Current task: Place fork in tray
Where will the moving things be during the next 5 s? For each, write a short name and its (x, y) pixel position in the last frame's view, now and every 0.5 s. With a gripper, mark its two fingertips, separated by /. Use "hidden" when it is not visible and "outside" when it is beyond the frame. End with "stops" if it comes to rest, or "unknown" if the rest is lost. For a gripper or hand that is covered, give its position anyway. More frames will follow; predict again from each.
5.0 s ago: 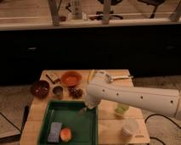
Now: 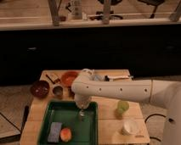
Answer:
metal fork: (82, 110) (82, 111) (82, 112) (82, 113) (82, 114) (82, 115) (82, 116) (82, 117) (82, 119) (83, 123) (83, 124)
robot's right gripper: (83, 109)/(80, 109) (83, 109)/(80, 109) (83, 109)/(80, 109) (84, 109)/(79, 109) (83, 109)/(80, 110) (84, 109)/(79, 110) (82, 110)/(81, 111) (82, 114)/(80, 114) (85, 117)/(78, 118) (91, 117)/(72, 119) (92, 117)/(72, 120)

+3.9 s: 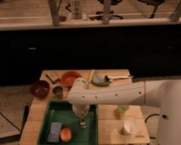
metal fork: (82, 118) (83, 123) stops
robot's right gripper: (84, 117)/(79, 117) (90, 117)/(73, 119) (92, 117)/(72, 120) stops

